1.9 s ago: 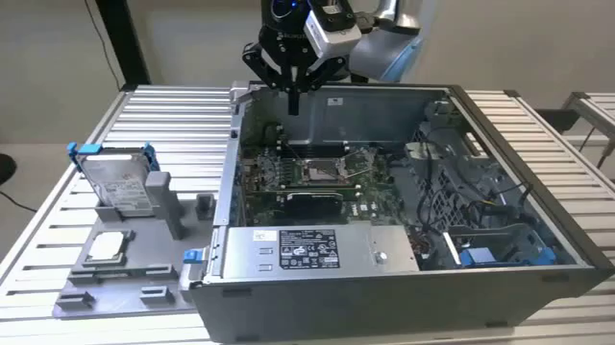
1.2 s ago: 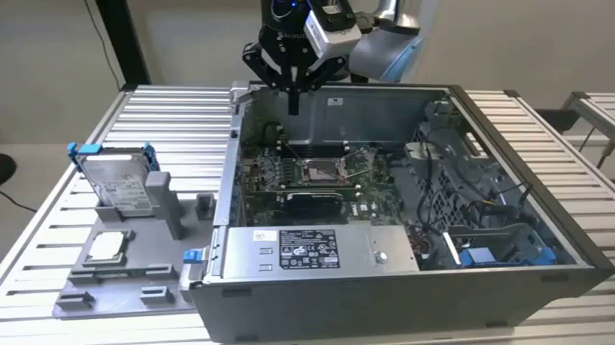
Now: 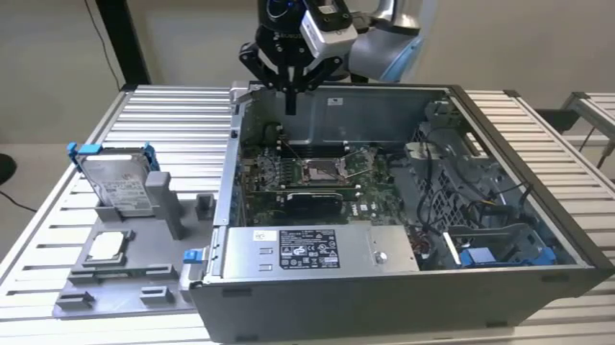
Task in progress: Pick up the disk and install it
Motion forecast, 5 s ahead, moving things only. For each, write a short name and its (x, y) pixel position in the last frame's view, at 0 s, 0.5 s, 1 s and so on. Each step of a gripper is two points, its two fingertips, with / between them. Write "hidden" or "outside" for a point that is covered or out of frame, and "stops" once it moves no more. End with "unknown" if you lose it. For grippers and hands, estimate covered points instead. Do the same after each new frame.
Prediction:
gripper: (293, 111)/(293, 111) (291, 110)/(291, 110) (288, 110)/(288, 110) (284, 109)/(284, 109) (280, 108)/(280, 108) (276, 107)/(276, 107) (270, 106)/(270, 106) (265, 106)/(265, 106) (258, 105)/(258, 105) (248, 105)/(248, 105) (237, 105)/(237, 105)

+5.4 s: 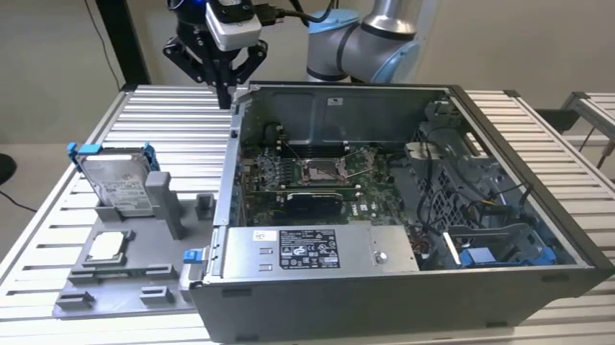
gripper: (228, 105)/(228, 105) (218, 105)/(218, 105) (207, 105)/(207, 105) (194, 105)/(194, 105) (180, 106)/(180, 106) (169, 107)/(169, 107) (159, 110)/(159, 110) (147, 113)/(147, 113) (136, 114)/(136, 114) (126, 114)/(126, 114) (118, 114)/(118, 114)

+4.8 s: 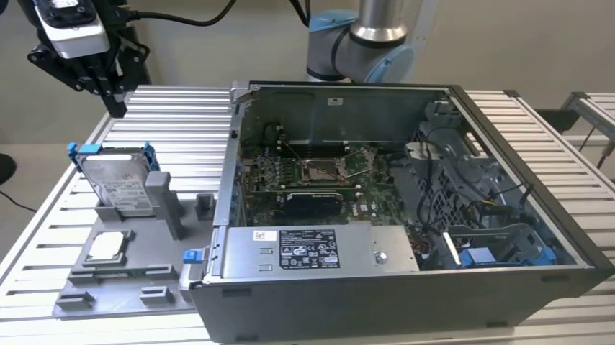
gripper: (121, 114)/(121, 114) (114, 114)/(114, 114) (108, 114)/(108, 114) (93, 114)/(93, 114) (77, 114)/(77, 114) (68, 114)/(68, 114) stops

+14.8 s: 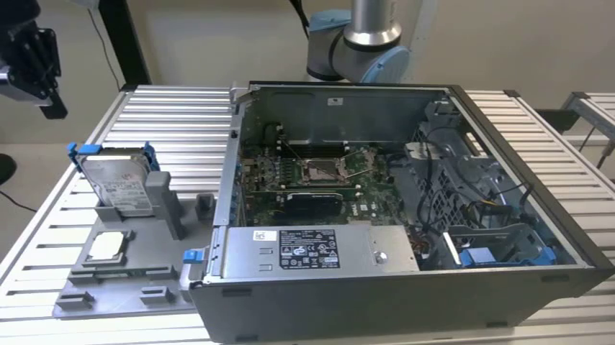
gripper: (58, 115)/(58, 115) (59, 118)/(59, 118) (61, 121)/(61, 121) (61, 124)/(61, 124) (63, 125)/(63, 125) (63, 125)/(63, 125) (63, 125)/(63, 125) (67, 98)/(47, 139) stops

